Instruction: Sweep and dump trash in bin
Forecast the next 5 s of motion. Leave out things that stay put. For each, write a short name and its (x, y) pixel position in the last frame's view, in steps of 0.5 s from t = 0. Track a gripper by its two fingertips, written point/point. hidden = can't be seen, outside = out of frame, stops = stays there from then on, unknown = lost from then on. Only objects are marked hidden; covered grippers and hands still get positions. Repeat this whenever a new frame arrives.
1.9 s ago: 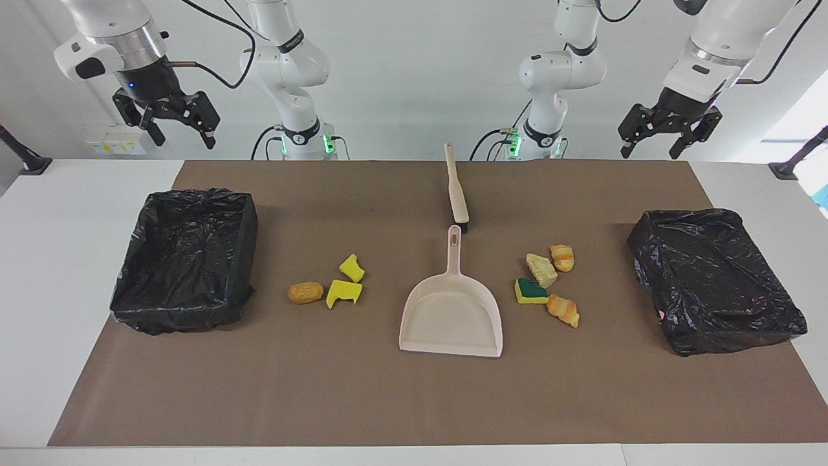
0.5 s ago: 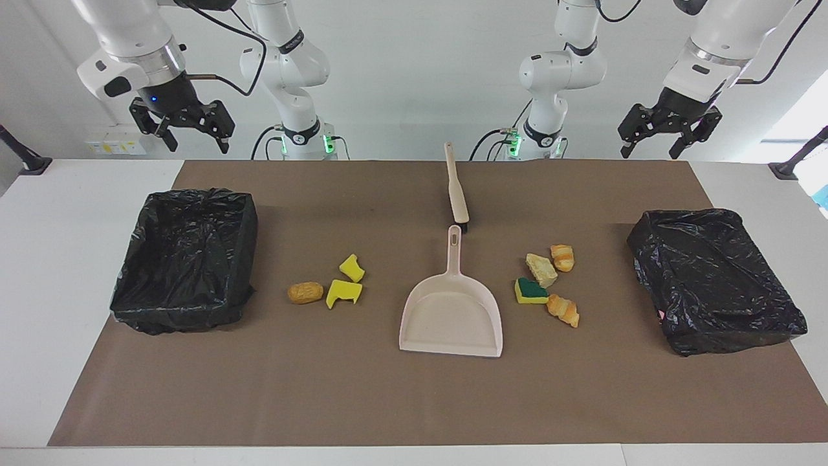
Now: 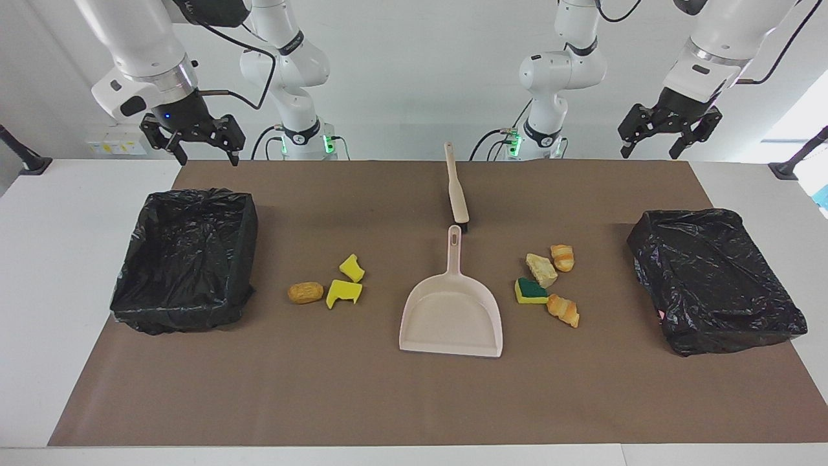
beige hand brush: (457, 194) (457, 194) (457, 194) (457, 194) (457, 194) (457, 194) (457, 193) (473, 198) (502, 198) (576, 218) (616, 235)
robot's left gripper: (626, 154)/(671, 155) (568, 141)/(611, 143) (501, 139)/(538, 140) (460, 158)/(493, 157) (444, 168)/(473, 167) (440, 171)/(468, 171) (453, 170)/(462, 170) (470, 170)/(478, 171) (526, 171)/(535, 171) (592, 195)/(602, 195) (606, 204)/(616, 205)
robot's right gripper: (186, 164)/(234, 165) (204, 176)/(252, 176) (257, 200)/(302, 202) (315, 217)/(356, 220) (341, 227)/(380, 229) (343, 227)/(382, 229) (343, 227)/(382, 229) (344, 227)/(382, 229) (377, 228)/(414, 232) (435, 237)/(471, 243) (434, 252)/(464, 257)

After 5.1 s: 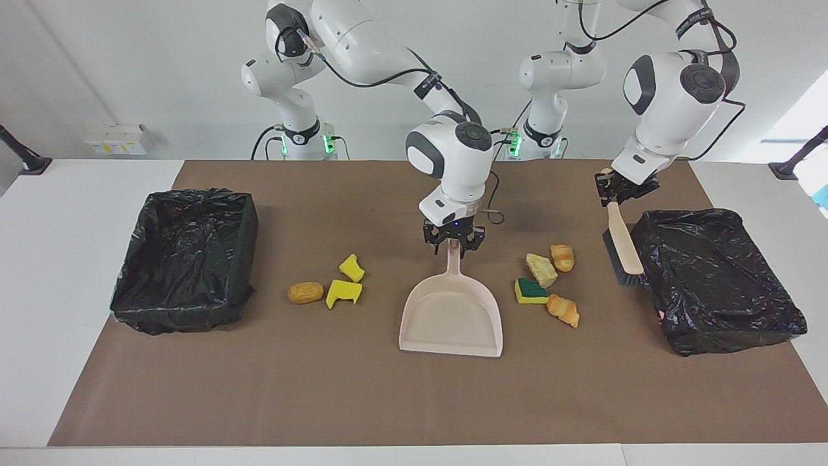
beige dustpan: (452, 309) (450, 309) (438, 296) (431, 283) (428, 274) (436, 271) (447, 263) (453, 258) (455, 258) (455, 258) (447, 265)
beige hand brush: (622, 238) (622, 238) (620, 236) (607, 236) (587, 240) (568, 242) (544, 246) (505, 241) (495, 235) (528, 241) (584, 284)
green and yellow sponge: (530, 291) (530, 291) (530, 291) (530, 291) (530, 291) (530, 292) (520, 299) (515, 304) stops
pale bread wedge: (541, 269) (541, 269) (541, 269) (541, 269) (541, 269) (538, 270) (521, 275) (495, 280) (479, 281) (479, 281) (466, 292)
short croissant piece: (561, 258) (561, 258) (561, 258) (561, 258) (561, 258) (552, 258) (529, 261) (488, 257) (461, 249) (461, 249) (454, 256)
robot's left gripper: (606, 204)/(616, 205) (606, 204)/(616, 205) (601, 205)/(610, 203) (584, 209)/(592, 207) (571, 212)/(579, 210) (549, 217)/(557, 214) (515, 224)/(523, 222) (484, 212)/(492, 212) (495, 203)/(504, 203) (550, 223)/(559, 224) (576, 251)/(586, 252)
robot's right gripper: (436, 253)/(462, 257) (443, 255)/(455, 257) (423, 247)/(435, 246) (392, 233)/(403, 226) (376, 240)/(383, 231) (384, 251)/(387, 241) (397, 252)/(397, 242) (403, 251)/(403, 241) (403, 251)/(403, 241) (402, 251)/(402, 241) (394, 252)/(396, 242)

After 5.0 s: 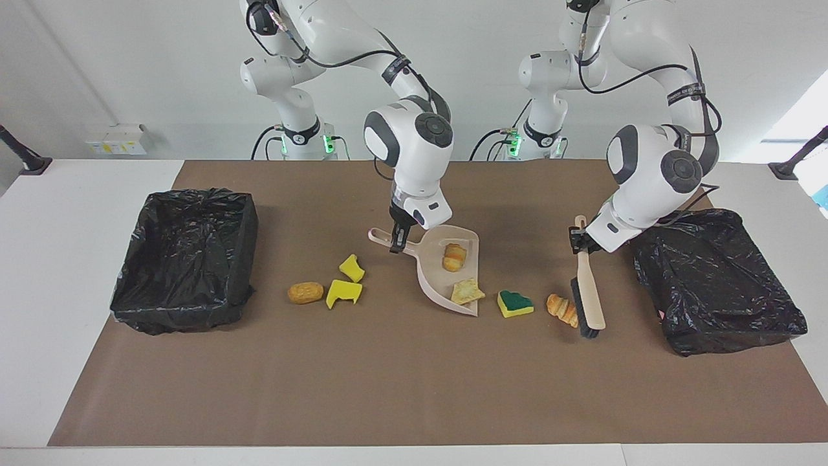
beige dustpan: (446, 265) (446, 268) (451, 272) (452, 273) (452, 273) (452, 273) (458, 277) (464, 278) (436, 277) (330, 273) (255, 256)
beige hand brush: (587, 286) (578, 290) (535, 277) (500, 253) (489, 245) (490, 236) (490, 231) (515, 202) (511, 196) (462, 202) (439, 204)
green and yellow sponge: (515, 304) (515, 304) (504, 304) (476, 291) (471, 287) (469, 285) (472, 286) (477, 282) (448, 281) (344, 276) (270, 259)
pale bread wedge: (466, 293) (466, 295) (471, 298) (451, 294) (448, 293) (448, 294) (454, 296) (458, 299) (426, 299) (319, 300) (245, 283)
short croissant piece: (454, 256) (454, 260) (460, 264) (461, 265) (452, 264) (445, 265) (450, 268) (458, 269) (429, 267) (323, 263) (248, 248)
small croissant: (563, 309) (563, 307) (523, 292) (484, 267) (471, 261) (466, 259) (471, 262) (482, 264) (457, 262) (354, 251) (280, 234)
robot's left gripper: (576, 251)/(586, 252) (568, 258)/(577, 259) (532, 247)/(541, 249) (501, 221)/(509, 224) (486, 207)/(494, 210) (486, 200)/(494, 203) (501, 179)/(509, 181) (509, 167)/(517, 168) (493, 165)/(502, 165) (443, 172)/(451, 172) (423, 177)/(431, 176)
robot's right gripper: (394, 252)/(396, 242) (393, 256)/(395, 246) (399, 258)/(401, 248) (399, 258)/(402, 248) (399, 259)/(401, 248) (402, 263)/(405, 253) (410, 263)/(413, 253) (402, 260)/(406, 250) (343, 257)/(348, 246) (243, 264)/(249, 251) (161, 250)/(167, 238)

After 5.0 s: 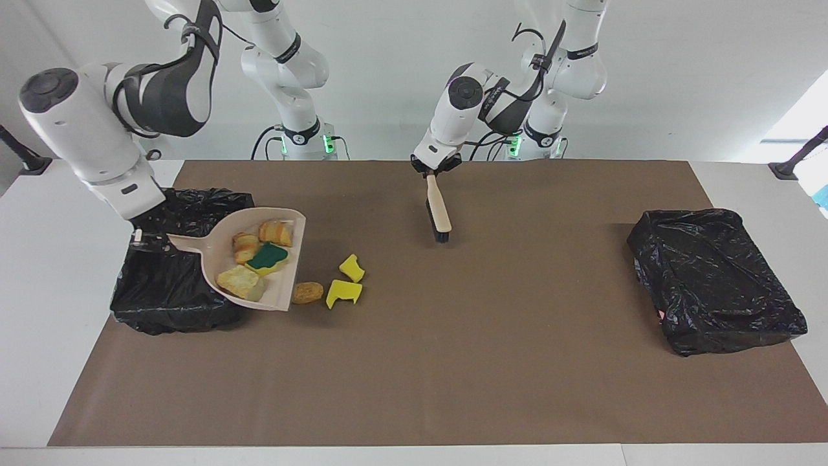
beige dustpan: (251, 255) (191, 239) (137, 234) (137, 218) (147, 205) (204, 220) (297, 255) (373, 292) (432, 320) (442, 333) (441, 334)
green and yellow sponge: (267, 258) (208, 241) (171, 242) (217, 251) stops
pale bread wedge: (241, 282) (182, 263) (146, 265) (194, 271) stops
short croissant piece: (245, 247) (186, 229) (144, 232) (192, 238) (201, 234) stops
small croissant: (276, 233) (216, 218) (172, 220) (210, 222) stops
robot's left gripper: (423, 177)/(431, 176) (426, 179)/(434, 180) (427, 180)/(435, 180) (427, 185)/(452, 184) (456, 203)/(486, 198) (525, 216)/(558, 214) (588, 199)/(626, 200) (616, 159)/(660, 162) stops
robot's right gripper: (155, 249)/(160, 236) (73, 224)/(78, 212) (53, 218)/(59, 206) (59, 203)/(65, 190) (71, 172)/(79, 161) (170, 189)/(181, 180) (270, 203)/(283, 198) (352, 240)/(366, 238) (426, 262)/(439, 262) (426, 277)/(450, 277) (416, 247)/(453, 247)

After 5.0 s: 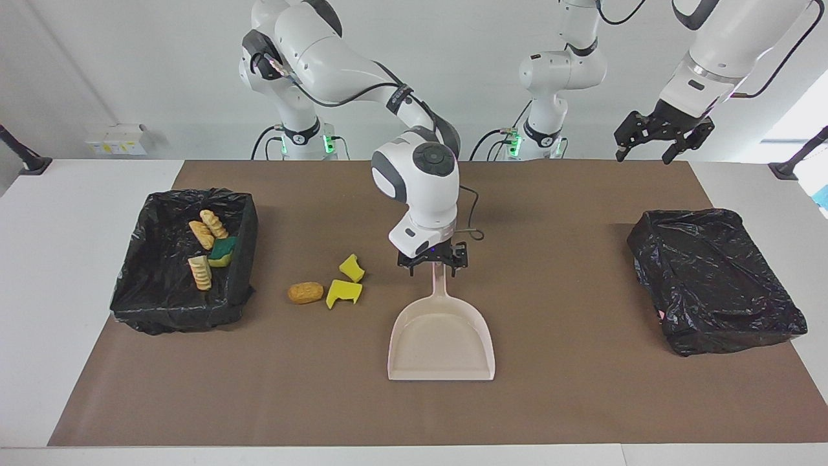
beige dustpan: (441, 334) (441, 334) (441, 334) (441, 334) (441, 334) (441, 334) (442, 334) (445, 333) (492, 302) (500, 277) (482, 266)
beige hand brush: hidden (435, 205) (435, 205) (434, 205) (431, 204) (411, 203) (364, 214) (314, 237) (274, 255) (289, 275) (343, 266)
brown oval bread roll: (305, 293) (305, 293) (305, 293) (305, 293) (305, 293) (305, 293) (305, 293) (303, 294) (292, 294) (306, 297) (362, 289)
small yellow sponge scrap: (352, 268) (352, 268) (352, 268) (352, 268) (352, 268) (352, 268) (352, 268) (352, 268) (352, 268) (352, 268) (369, 263)
notched yellow sponge scrap: (343, 293) (343, 293) (343, 293) (343, 293) (343, 293) (343, 293) (343, 293) (343, 293) (343, 293) (343, 293) (384, 277)
robot's left gripper: (622, 158)/(665, 160) (620, 158)/(663, 160) (578, 191)/(620, 194) (486, 236)/(527, 240) (436, 263)/(474, 268) (422, 267)/(458, 273) (429, 271)/(450, 274) (451, 268)/(464, 272) (528, 240)/(540, 248) (555, 231)/(564, 241) (531, 229)/(537, 239)
robot's right gripper: (415, 253)/(453, 253) (419, 203)/(453, 204) (422, 180)/(452, 180) (423, 182)/(445, 183) (421, 180)/(440, 182) (418, 180)/(426, 181) (372, 185)/(381, 188) (319, 206)/(328, 208) (273, 223)/(283, 224) (285, 246)/(295, 246) (342, 230)/(352, 228)

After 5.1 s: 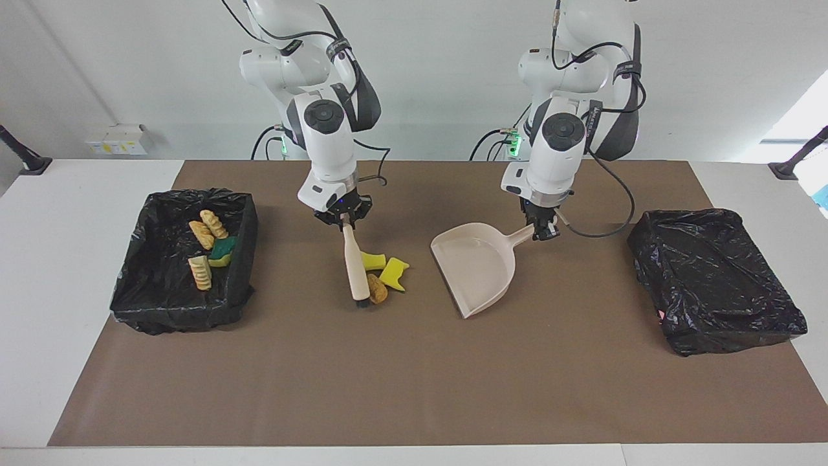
beige dustpan: (477, 264) (471, 263) (471, 263) (471, 263) (471, 263) (480, 271) (510, 278) (572, 268) (671, 250) (743, 240) (762, 239)
beige hand brush: (354, 263) (332, 261) (335, 266) (401, 259) (442, 248) (423, 239) (417, 218) (446, 195) (455, 199) (447, 198) (445, 197)
brown oval bread roll: (375, 287) (374, 289) (374, 289) (424, 287) (464, 279) (480, 288) (513, 296) (574, 286) (666, 263) (726, 248) (735, 246)
small yellow sponge scrap: (373, 261) (373, 261) (373, 261) (422, 257) (459, 248) (467, 254) (493, 262) (552, 251) (647, 235) (716, 224) (731, 224)
notched yellow sponge scrap: (395, 273) (395, 273) (395, 273) (443, 269) (480, 260) (493, 266) (524, 272) (585, 261) (683, 246) (756, 235) (771, 234)
robot's left gripper: (526, 229)/(531, 238) (524, 230)/(530, 239) (524, 229)/(530, 239) (524, 230)/(530, 239) (524, 230)/(530, 239) (527, 234)/(534, 244) (553, 236)/(562, 245) (628, 225)/(638, 234) (727, 213)/(738, 223) (812, 197)/(825, 207) outside
robot's right gripper: (344, 228)/(354, 226) (307, 229)/(317, 228) (338, 234)/(348, 233) (395, 230)/(404, 229) (437, 214)/(446, 212) (412, 206)/(421, 205) (408, 188)/(418, 187) (439, 167)/(448, 167) (447, 173)/(455, 173) (439, 172)/(462, 171) (416, 167)/(450, 167)

